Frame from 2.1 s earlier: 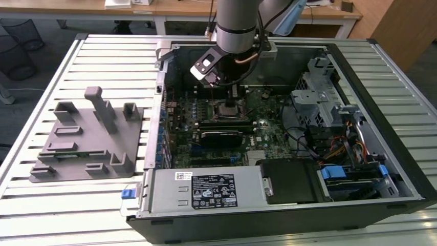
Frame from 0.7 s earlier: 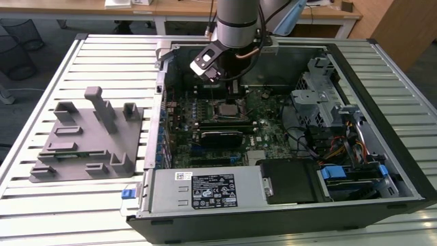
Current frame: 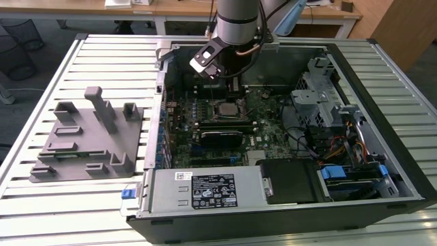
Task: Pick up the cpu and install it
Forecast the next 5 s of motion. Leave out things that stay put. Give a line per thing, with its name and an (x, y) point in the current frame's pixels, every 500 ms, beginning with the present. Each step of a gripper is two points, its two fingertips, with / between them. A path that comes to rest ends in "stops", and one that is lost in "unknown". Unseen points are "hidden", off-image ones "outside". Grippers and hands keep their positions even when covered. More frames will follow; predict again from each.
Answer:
gripper: (230, 104)/(230, 104) (230, 103)/(230, 103) (230, 103)/(230, 102) (230, 101)/(230, 101) (231, 98)/(231, 98) (231, 93)/(231, 93) (232, 93)/(232, 93) (232, 96)/(232, 96) (235, 96)/(235, 96) (240, 96)/(239, 96) (240, 94)/(240, 94)

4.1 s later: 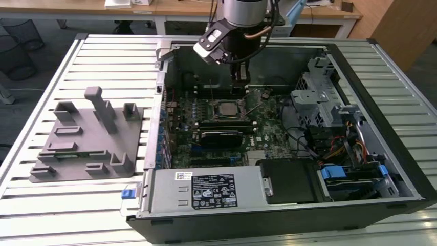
gripper: (236, 96)/(236, 96) (240, 96)/(240, 96) (240, 93)/(240, 93) (242, 92)/(242, 92) (249, 92)/(249, 92) (252, 93)/(252, 93) (253, 93)/(253, 93) (255, 93)/(255, 93) (257, 94)/(256, 93) (259, 94)/(259, 94) (261, 94)/(261, 94)

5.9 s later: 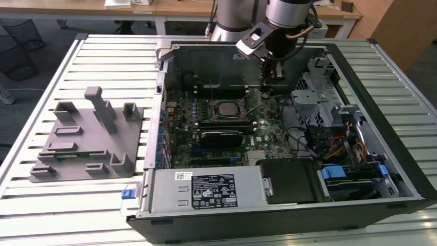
metal CPU socket retention frame: (252, 101) (252, 101) (252, 101) (252, 101) (251, 101) (250, 100) (247, 99) (245, 99) (243, 98) (241, 98) (238, 99)
gripper: (263, 94)/(263, 93) (266, 94)/(266, 94) (267, 96)/(267, 96) (266, 98)/(266, 98) (263, 100)/(263, 99) (260, 100)/(260, 100) (256, 100)/(256, 100) (253, 101)/(253, 101) (250, 101)/(250, 101) (247, 102)/(247, 101) (245, 102)/(245, 102)

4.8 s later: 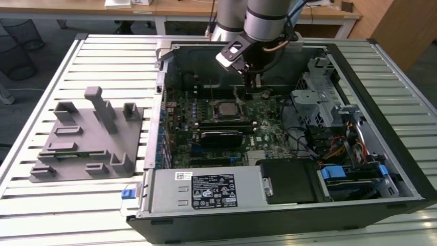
metal CPU socket retention frame: (240, 98) (237, 100) (234, 101) (231, 103) (230, 105) (229, 106) stops
gripper: (246, 102)/(246, 102) (243, 103)/(243, 102) (237, 104)/(237, 104) (232, 105)/(232, 105) (230, 106)/(230, 105) (226, 107)/(226, 107) (223, 108)/(223, 108) (222, 109)/(222, 109) stops

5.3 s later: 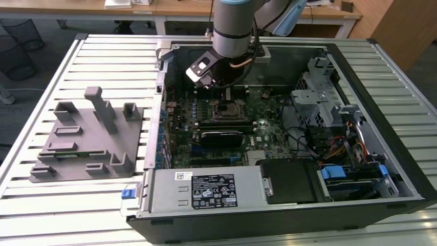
gripper: (223, 112)/(223, 112) (224, 111)/(224, 111) (225, 109)/(225, 109) (225, 106)/(225, 106) (225, 105)/(225, 105) (226, 105)/(226, 105) (228, 105)/(228, 105) (229, 105)/(229, 104) (230, 103)/(230, 102) stops

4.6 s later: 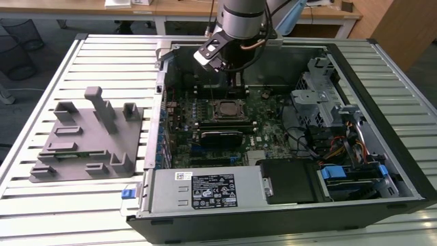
gripper: (230, 101)/(230, 101) (230, 99)/(230, 99) (230, 98)/(230, 98) (231, 96)/(231, 96) (231, 92)/(231, 92) stops

